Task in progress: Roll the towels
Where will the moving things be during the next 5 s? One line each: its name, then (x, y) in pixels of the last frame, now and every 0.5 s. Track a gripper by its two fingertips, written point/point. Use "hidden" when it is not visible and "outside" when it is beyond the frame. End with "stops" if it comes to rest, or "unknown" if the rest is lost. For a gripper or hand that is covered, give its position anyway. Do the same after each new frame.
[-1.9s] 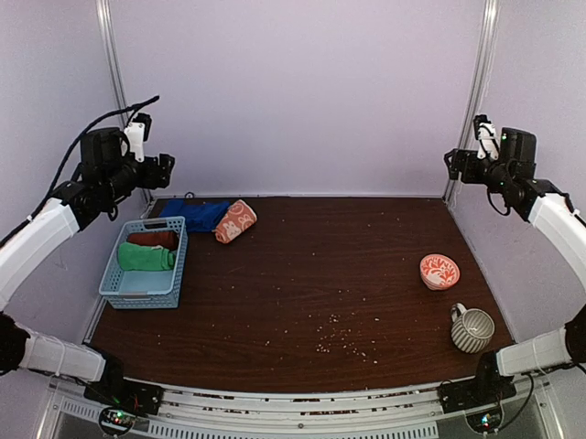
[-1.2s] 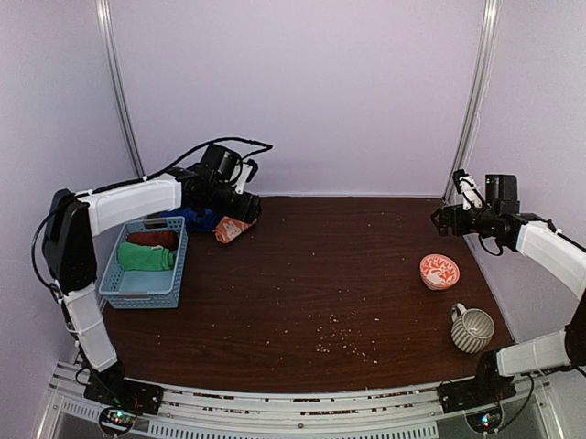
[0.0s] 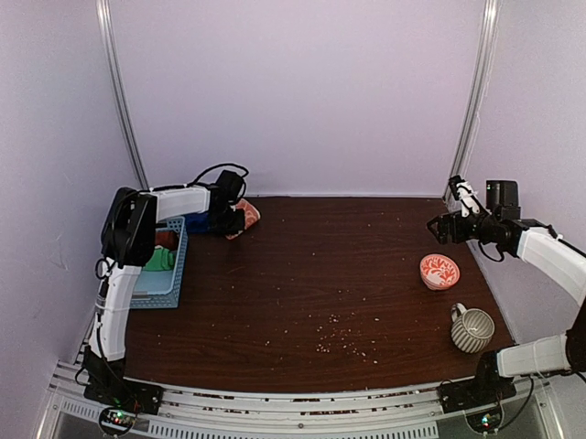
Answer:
orange bunny-print towel: (241, 219) (260, 234) (279, 250) (301, 267) (307, 270) (305, 265) (301, 260) (295, 259) (299, 276) (305, 293) (307, 295)
blue towel: (197, 218) (208, 223) (220, 228) stops
red and white patterned bowl: (439, 272) (439, 272) (439, 272) (439, 272) (439, 272) (439, 272) (439, 272) (439, 272) (439, 272) (451, 266) (456, 264)
robot's left gripper: (233, 232)/(236, 232) (268, 187)/(270, 187) (276, 246)/(277, 246) (267, 232)/(284, 234) (240, 275)/(254, 276) (237, 272)/(252, 274) (237, 274)/(251, 276) (230, 278)/(245, 280) (206, 262)/(223, 261) (215, 265)/(231, 265) (217, 271)/(235, 271)
robot's right gripper: (427, 224)/(455, 217) (422, 214)/(447, 206) (399, 225)/(417, 211) (366, 263)/(371, 248) (313, 302)/(313, 301) (312, 276)/(314, 266) (309, 300)/(312, 283) (300, 267)/(301, 267) (324, 126)/(324, 126) (416, 297)/(420, 289) (391, 262)/(395, 252)

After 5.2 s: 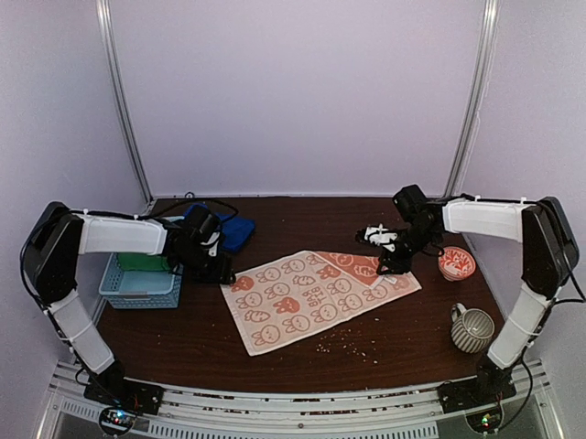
orange bunny-print towel: (307, 295) (307, 295) (307, 295) (307, 295) (312, 292) (310, 263) (303, 219) (297, 264) (302, 298) (301, 305) (302, 306)
robot's left gripper: (212, 280)/(234, 280) (212, 281)/(230, 281) (218, 280)/(230, 280) (222, 279)/(229, 279) (225, 279)/(226, 279) (221, 243)/(221, 244) (191, 192)/(192, 192) (163, 209)/(163, 209) (202, 256)/(205, 256) (200, 251)/(208, 252) (217, 314)/(217, 314)
robot's right gripper: (378, 272)/(381, 261) (374, 283)/(376, 271) (372, 288)/(375, 275) (367, 284)/(370, 275) (369, 262)/(369, 261) (390, 214)/(390, 214) (405, 186)/(406, 185) (427, 241)/(427, 241) (394, 249)/(398, 245) (398, 249)/(405, 243) (397, 314)/(399, 307)

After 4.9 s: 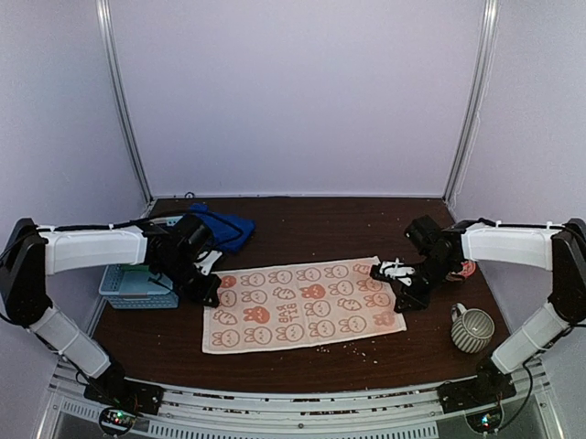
orange bunny-print towel: (301, 305) (306, 308) (310, 310) (315, 312) (315, 312) (315, 312) (315, 312) (315, 312) (315, 312) (316, 311) (319, 309)
robot's left gripper: (216, 304)/(217, 304) (213, 336)/(213, 336) (220, 310)/(220, 310) (216, 266)/(234, 268) (212, 271)/(228, 272) (214, 278)/(226, 279) (218, 276)/(227, 277) (222, 275)/(229, 276) (227, 276)/(228, 276) stops
robot's right gripper: (395, 309)/(398, 303) (402, 323)/(403, 316) (404, 299)/(407, 286) (397, 272)/(410, 261) (391, 275)/(404, 265) (386, 256)/(399, 248) (388, 263)/(402, 255) (386, 270)/(397, 263) (384, 269)/(390, 265) (387, 267)/(388, 267) (393, 253)/(394, 253)

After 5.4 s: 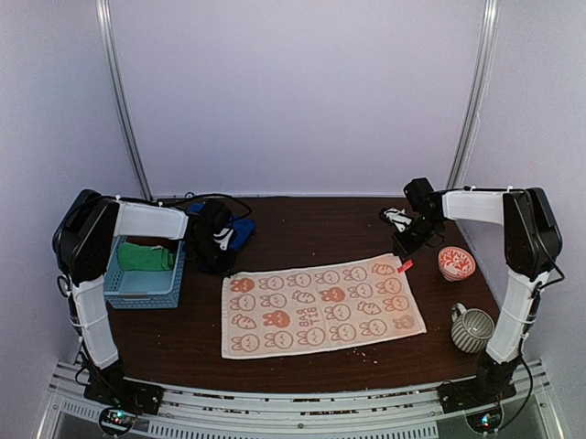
orange bunny-print towel: (321, 307) (321, 305) (321, 305) (323, 303) (323, 291) (318, 281) (317, 283) (317, 280) (317, 275) (318, 282) (320, 288)
robot's left gripper: (228, 274)/(229, 274) (229, 265)/(229, 265) (231, 262)/(231, 262) (231, 262)/(232, 262) (230, 253)/(231, 253) (226, 233)/(226, 233) (224, 252)/(224, 252) (222, 257)/(223, 257) (225, 234)/(226, 235) (226, 245)/(226, 245) (226, 258)/(227, 258)
robot's right gripper: (395, 252)/(395, 252) (397, 254)/(397, 254) (390, 260)/(398, 256) (393, 258)/(394, 257) (393, 246)/(393, 246) (392, 233)/(393, 232) (395, 245)/(395, 245) (399, 244)/(399, 244) (394, 234)/(394, 234) (397, 246)/(397, 246) (401, 253)/(401, 253)

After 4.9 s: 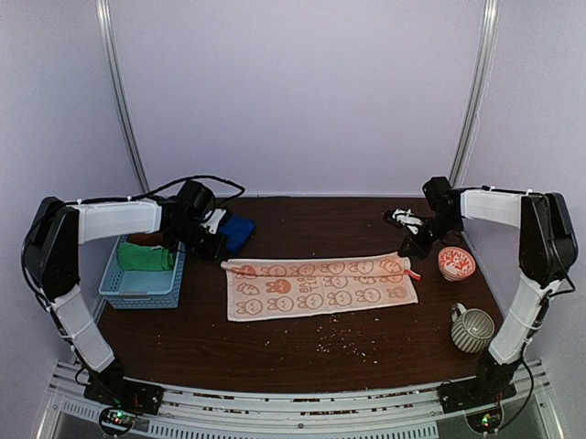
orange bunny-print towel: (320, 287) (321, 289) (323, 293) (328, 295) (333, 297) (335, 302) (337, 307) (336, 308) (320, 286) (317, 277) (318, 286)
robot's left gripper: (226, 257)/(226, 257) (228, 262)/(228, 262) (230, 278)/(231, 278) (238, 285)/(239, 285) (244, 296)/(244, 296) (244, 302)/(244, 302) (246, 308)/(247, 308) (239, 288)/(240, 288) (230, 238)/(230, 238) (228, 238)/(228, 238) (221, 254)/(222, 254)
robot's right gripper: (400, 253)/(400, 253) (402, 257)/(403, 256) (406, 266)/(406, 265) (410, 263)/(411, 262) (417, 283)/(417, 282) (422, 283)/(422, 283) (427, 293)/(427, 293) (421, 281)/(421, 281) (393, 240)/(393, 240) (394, 241)/(395, 240) (404, 248)/(404, 247)

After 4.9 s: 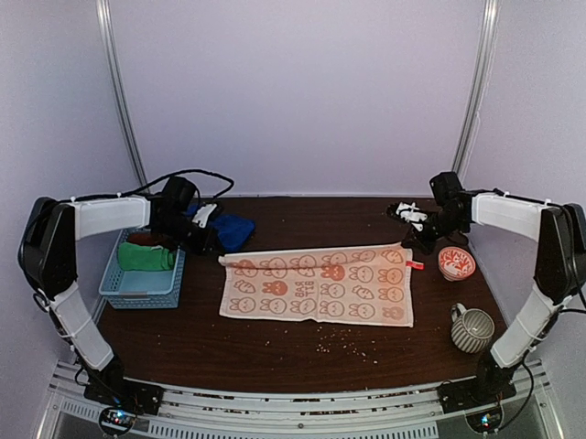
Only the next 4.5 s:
orange bunny-print towel: (318, 284) (316, 296) (313, 302) (310, 305) (310, 305) (310, 301) (310, 289) (310, 287) (311, 286) (313, 283)
robot's left gripper: (223, 253)/(223, 253) (216, 267)/(216, 267) (219, 280)/(220, 281) (203, 276)/(212, 277) (223, 266)/(224, 266) (229, 284)/(229, 284) (226, 278)/(226, 279) (224, 270)/(236, 272) (234, 294)/(234, 294) (239, 303)/(239, 304)
robot's right gripper: (404, 244)/(404, 244) (404, 271)/(404, 271) (406, 299)/(406, 298) (415, 311)/(417, 301) (394, 293)/(397, 287) (394, 296)/(397, 291) (381, 260)/(385, 254) (378, 251)/(394, 240) (385, 273)/(388, 271) (383, 252)/(390, 247)

